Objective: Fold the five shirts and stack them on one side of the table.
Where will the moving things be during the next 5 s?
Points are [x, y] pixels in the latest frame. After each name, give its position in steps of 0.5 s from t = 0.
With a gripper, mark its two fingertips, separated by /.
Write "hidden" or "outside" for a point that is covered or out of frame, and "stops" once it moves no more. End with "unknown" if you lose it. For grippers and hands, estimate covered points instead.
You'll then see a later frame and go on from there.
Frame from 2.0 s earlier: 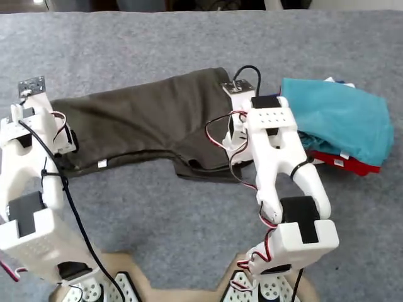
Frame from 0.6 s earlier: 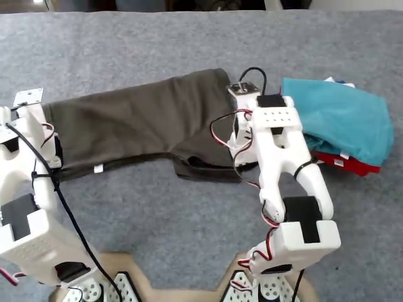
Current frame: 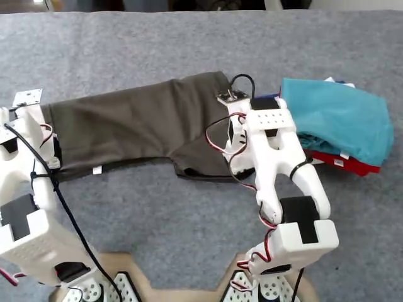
left gripper: [59, 166]/[54, 169] [57, 169]/[53, 169] [44, 156]/[40, 157] [53, 145]/[49, 147] [62, 135]/[58, 137] [65, 136]/[60, 138] [63, 145]/[59, 147] [62, 154]/[57, 156] [69, 166]/[64, 168] [82, 180]/[78, 182] [96, 194]/[91, 197]
right gripper: [241, 175]/[246, 173] [244, 176]/[250, 174] [262, 151]/[268, 150] [247, 131]/[253, 130] [233, 111]/[238, 110] [230, 113]/[236, 112] [235, 129]/[241, 128] [240, 146]/[246, 144] [239, 161]/[245, 158] [234, 176]/[239, 172] [228, 191]/[233, 185]

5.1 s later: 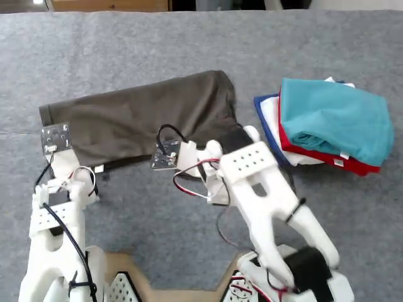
right gripper: [227, 194]/[232, 188] [228, 184]/[232, 178] [231, 183]/[234, 176] [233, 179]/[237, 172] [236, 174]/[241, 166] [230, 176]/[236, 163] [223, 178]/[231, 159] [220, 186]/[230, 163] [220, 185]/[230, 163] [216, 187]/[226, 165] [212, 189]/[223, 167]

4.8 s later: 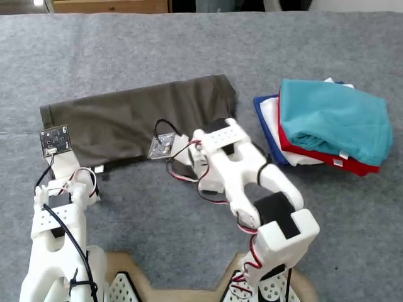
dark olive shirt: [148, 128] [148, 129] [147, 130] [147, 130] [145, 129] [141, 126] [138, 124] stops
right gripper: [211, 193]/[223, 169] [213, 187]/[223, 165] [213, 187]/[223, 166] [212, 185]/[219, 174] [212, 164]/[216, 159] [209, 138]/[213, 133] [204, 121]/[208, 115] [205, 113]/[212, 106] [213, 108]/[221, 99] [177, 135]/[188, 126] [179, 124]/[189, 116]

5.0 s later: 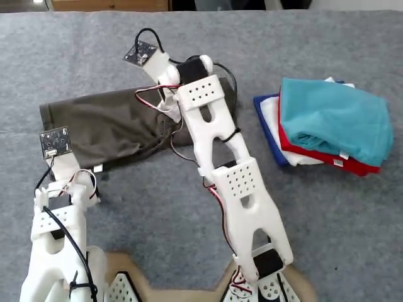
dark olive shirt: [138, 123] [138, 123] [138, 123] [135, 124] [115, 128] [90, 131] [103, 127] [123, 124] [131, 123] stops
left gripper: [99, 199]/[94, 201] [53, 161]/[49, 163] [55, 144]/[45, 145] [63, 150]/[50, 152] [37, 150]/[32, 153] [12, 138]/[7, 141] [53, 108]/[48, 111] [122, 100]/[116, 101] [159, 104]/[154, 105] [152, 72]/[127, 75] [41, 103]/[29, 108]
right gripper: [179, 124]/[189, 116] [197, 111]/[206, 103] [195, 116]/[205, 107] [195, 116]/[205, 107] [196, 113]/[206, 104] [203, 98]/[213, 89] [232, 80]/[243, 72] [265, 76]/[277, 70] [276, 75]/[288, 69] [264, 74]/[276, 67] [172, 106]/[184, 97]

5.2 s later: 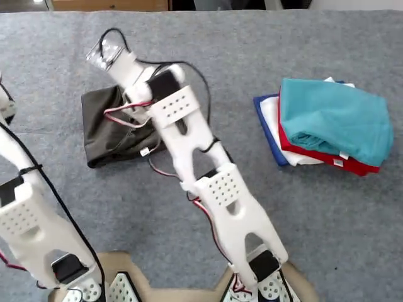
left gripper: [12, 123]/[4, 129] [37, 144]/[26, 154] [55, 156]/[46, 165] [73, 167]/[66, 176] [88, 177]/[83, 185] stops
right gripper: [142, 123]/[154, 113] [129, 134]/[141, 124] [144, 123]/[154, 114] [159, 112]/[167, 105] [167, 106]/[174, 101] [150, 125]/[156, 120] [162, 134]/[167, 129] [176, 128]/[181, 123] [193, 134]/[199, 130] [189, 139]/[195, 134] [185, 143]/[191, 139]

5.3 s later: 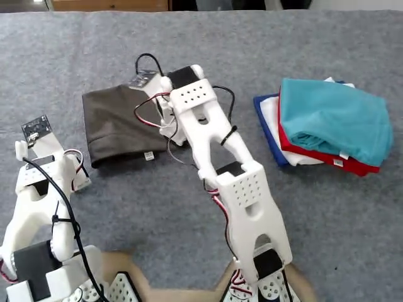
left gripper: [89, 178]/[83, 186] [86, 144]/[79, 151] [90, 110]/[82, 115] [95, 118]/[88, 121] [95, 122]/[89, 125] [101, 144]/[94, 147] [106, 166]/[99, 170] [105, 181]/[99, 185] [94, 187]/[89, 191] stops
right gripper: [183, 146]/[188, 142] [182, 124]/[188, 120] [187, 125]/[193, 120] [192, 120]/[197, 115] [194, 95]/[199, 91] [195, 95]/[201, 91] [197, 95]/[203, 91] [188, 105]/[201, 101] [163, 131]/[193, 128] [151, 145]/[182, 138] [157, 139]/[173, 136]

